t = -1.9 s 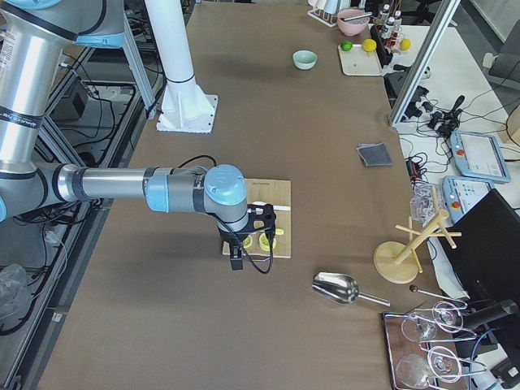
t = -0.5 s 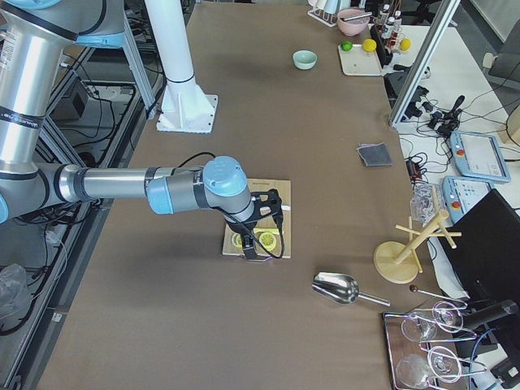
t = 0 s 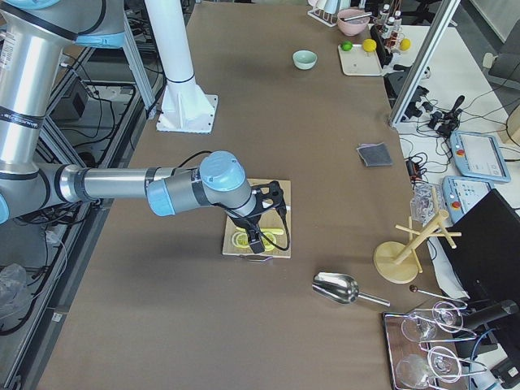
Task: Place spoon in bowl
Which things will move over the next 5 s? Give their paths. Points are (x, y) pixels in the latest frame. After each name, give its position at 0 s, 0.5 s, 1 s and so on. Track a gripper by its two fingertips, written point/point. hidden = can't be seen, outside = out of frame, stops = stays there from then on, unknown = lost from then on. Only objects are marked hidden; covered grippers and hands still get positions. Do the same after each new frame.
pale green bowl: (305, 59) (305, 59) (305, 59) (305, 59) (305, 60) (305, 60) (305, 60) (307, 62) (304, 73) (293, 94) (284, 108)
left gripper: (258, 253)/(258, 249) (263, 247)/(263, 243) (281, 224)/(281, 221) (287, 215)/(287, 212) stops
right gripper: outside outside (301, 12)/(305, 8) (305, 31)/(310, 26) (305, 42)/(310, 37) (305, 51)/(309, 44) (305, 59)/(308, 51) (308, 61)/(310, 56) (306, 71)/(307, 68) (295, 92)/(296, 88) (289, 98)/(290, 94)

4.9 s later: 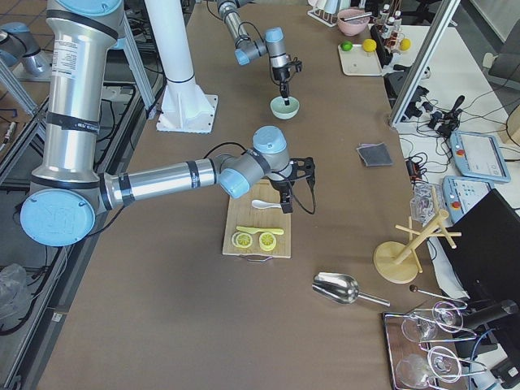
white spoon: (269, 206) (269, 206) (269, 206) (269, 206) (269, 206) (269, 206) (269, 206) (270, 200) (274, 177) (278, 155) (284, 136)
left gripper: (288, 213)/(288, 210) (288, 209)/(288, 206) (288, 206)/(288, 202) (281, 206)/(282, 202) (276, 211)/(277, 204) (271, 217)/(274, 208) (272, 215)/(274, 207) (274, 207)/(275, 202) (279, 185)/(281, 180) (284, 163)/(286, 159) (288, 143)/(290, 139)
right gripper: (287, 105)/(288, 101) (295, 82)/(297, 77) (302, 58)/(305, 53) (303, 26)/(306, 22) (304, 10)/(306, 7) outside outside outside outside outside outside

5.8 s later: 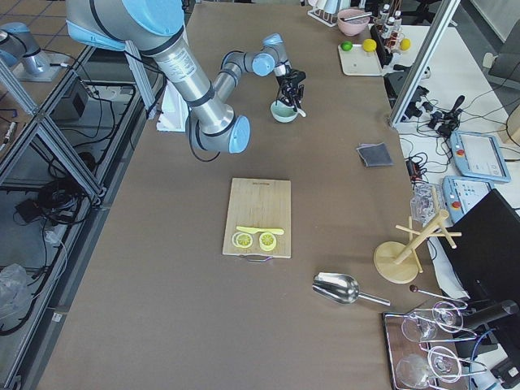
left gripper: (294, 111)/(297, 108) (289, 110)/(291, 103) (294, 126)/(295, 121) (292, 163)/(292, 160) (281, 209)/(281, 206) (271, 255)/(271, 252) (262, 272)/(262, 269) (255, 271)/(255, 268) (256, 268)/(256, 265) (258, 265)/(258, 262) (259, 264)/(259, 261)

